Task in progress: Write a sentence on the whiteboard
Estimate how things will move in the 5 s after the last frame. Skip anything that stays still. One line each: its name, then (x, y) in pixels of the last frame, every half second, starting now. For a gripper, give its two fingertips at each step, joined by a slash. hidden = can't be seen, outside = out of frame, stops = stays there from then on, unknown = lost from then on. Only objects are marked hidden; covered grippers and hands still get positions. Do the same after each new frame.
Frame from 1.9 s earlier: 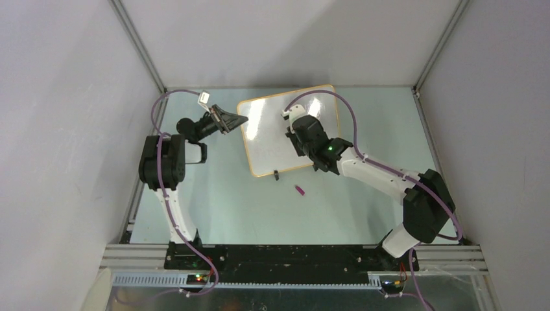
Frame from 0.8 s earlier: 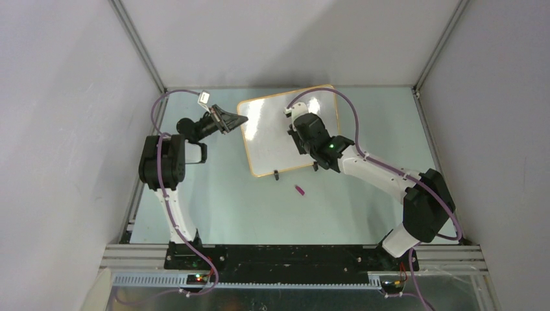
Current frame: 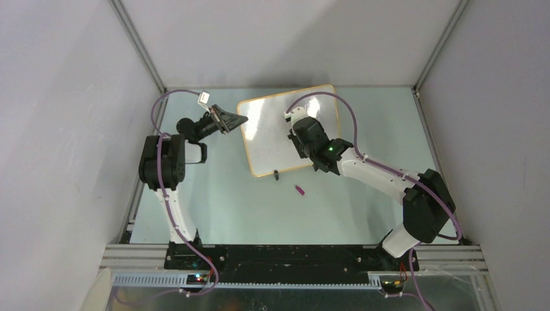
robot's right gripper: (302, 143)/(303, 142) (302, 139)/(303, 138) (303, 138)/(304, 138) (303, 138)/(305, 138) stops

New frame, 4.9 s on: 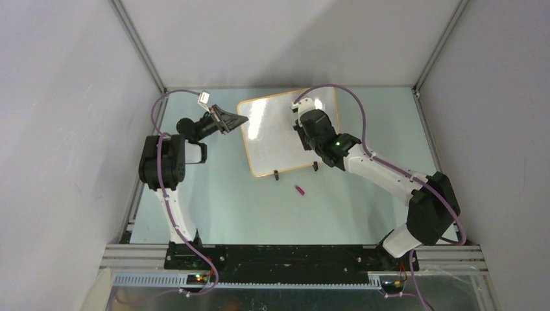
marker pen: (299, 123) (299, 123) (299, 124) (300, 129) (306, 126) (314, 126) (320, 135) (326, 144) stops
robot's right gripper: (306, 135)/(307, 134) (306, 135)/(307, 134) (306, 135)/(307, 135) (307, 142)/(308, 141) (310, 141)/(311, 140) (319, 141)/(320, 140) (321, 138)/(323, 138) (319, 141)/(320, 141) stops

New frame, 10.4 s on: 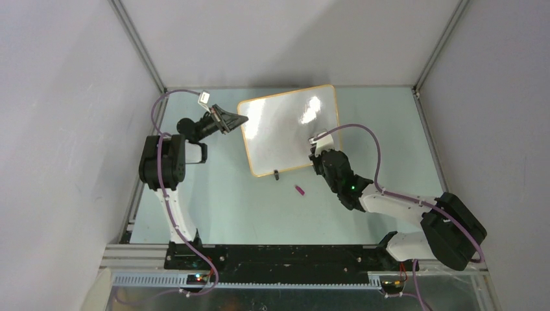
marker pen: (315, 151) (314, 152) (313, 151) (319, 147) (327, 141) (326, 137) (325, 135) (324, 134) (325, 139) (326, 143) (325, 144)
robot's right gripper: (316, 152)/(317, 152) (313, 153)/(314, 152) (313, 151)/(314, 151) (316, 146)/(317, 145) (324, 140)/(326, 140) (322, 139)/(323, 139) (321, 135)/(322, 135) (321, 135)/(322, 135) (322, 140)/(324, 140) (323, 146)/(324, 146) (323, 147)/(324, 147)

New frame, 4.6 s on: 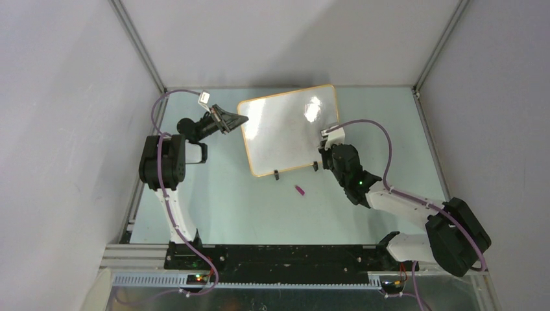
marker pen: (326, 144) (325, 143) (324, 139) (326, 138) (327, 138) (327, 141) (333, 139) (330, 137) (327, 134) (330, 133) (332, 131)
robot's right gripper: (323, 147)/(324, 147) (323, 147)/(324, 146) (322, 142)/(323, 141) (325, 139)/(326, 139) (325, 140)/(327, 139) (327, 145)/(328, 144) (330, 141)/(331, 140) (328, 140)/(329, 140) (326, 138)/(327, 138) (329, 137)/(330, 137) (332, 135)/(333, 135)

